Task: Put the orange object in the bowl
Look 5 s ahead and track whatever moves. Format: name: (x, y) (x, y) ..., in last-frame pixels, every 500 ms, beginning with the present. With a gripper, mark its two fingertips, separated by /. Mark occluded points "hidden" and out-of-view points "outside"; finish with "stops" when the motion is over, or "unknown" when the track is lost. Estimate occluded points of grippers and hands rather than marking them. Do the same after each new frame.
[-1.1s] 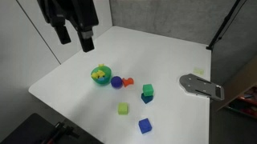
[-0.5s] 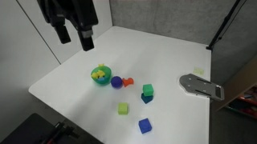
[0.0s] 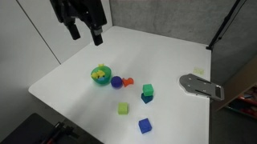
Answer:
orange toy: (128, 82) (128, 82) (128, 82) (128, 82) (128, 82) (128, 82) (128, 82) (128, 82) (128, 82) (128, 78) (124, 67)
gripper: (98, 46)/(78, 41) (106, 47)/(89, 40) (113, 52)/(99, 45) (118, 57)/(107, 50) (126, 64)/(117, 57) (131, 72)/(123, 66) (132, 78)/(125, 72) (130, 81)/(124, 74) (128, 84)/(124, 78) (128, 81)/(125, 78) (126, 68)/(124, 65)

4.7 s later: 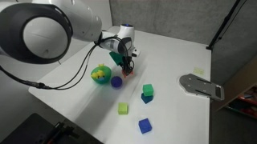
orange toy: (127, 73) (122, 62) (114, 64) (109, 67) (105, 72) (104, 74) stops
gripper: (127, 76)/(125, 73) (123, 63)/(121, 61) (115, 64)/(112, 62) (109, 70)/(106, 69) (106, 73)/(103, 72) (108, 73)/(100, 71) (109, 66)/(99, 64) (115, 54)/(103, 52) (113, 49)/(99, 47) (103, 41)/(88, 37) (97, 24)/(80, 19)

